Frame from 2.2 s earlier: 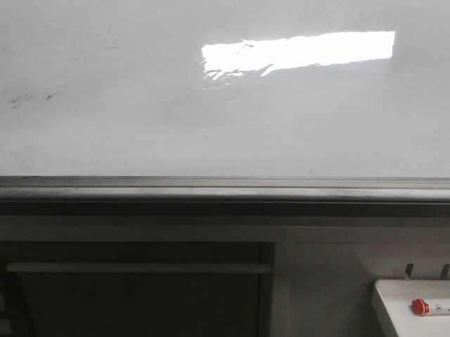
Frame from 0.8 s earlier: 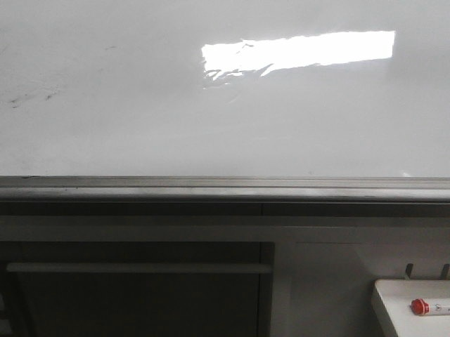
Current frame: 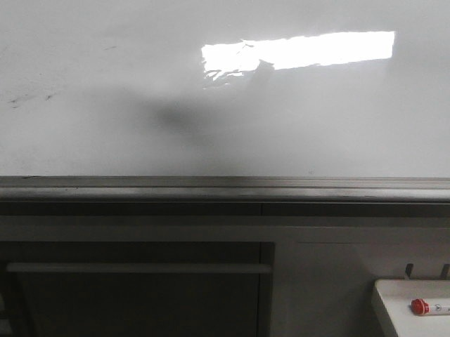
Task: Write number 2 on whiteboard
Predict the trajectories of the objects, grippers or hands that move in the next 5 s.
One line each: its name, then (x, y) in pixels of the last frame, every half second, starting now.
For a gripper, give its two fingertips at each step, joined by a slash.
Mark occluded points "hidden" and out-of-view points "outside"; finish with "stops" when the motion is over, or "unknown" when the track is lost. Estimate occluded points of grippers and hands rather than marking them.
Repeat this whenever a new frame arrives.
black marker with taped red magnet: hidden (154, 6) (151, 22) (184, 10) (231, 19) (271, 49) (312, 80) (344, 89) hidden hidden hidden
right gripper: outside outside (139, 5)/(162, 6) outside outside outside (316, 65)/(339, 66) (334, 61)/(358, 62) outside outside outside

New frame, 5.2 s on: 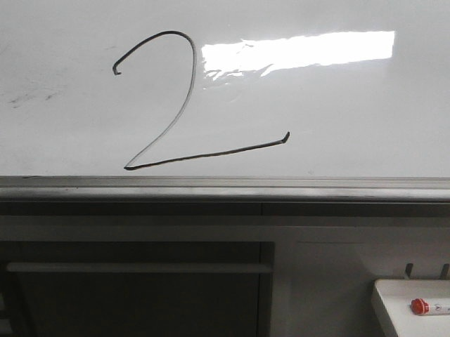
black marker with taped red magnet: hidden hidden hidden hidden hidden (14, 0) (67, 1) (69, 26) (65, 39) (63, 48) (66, 48)
left gripper: outside outside outside outside outside outside (75, 5)/(53, 9) (90, 19)/(59, 25) outside outside outside

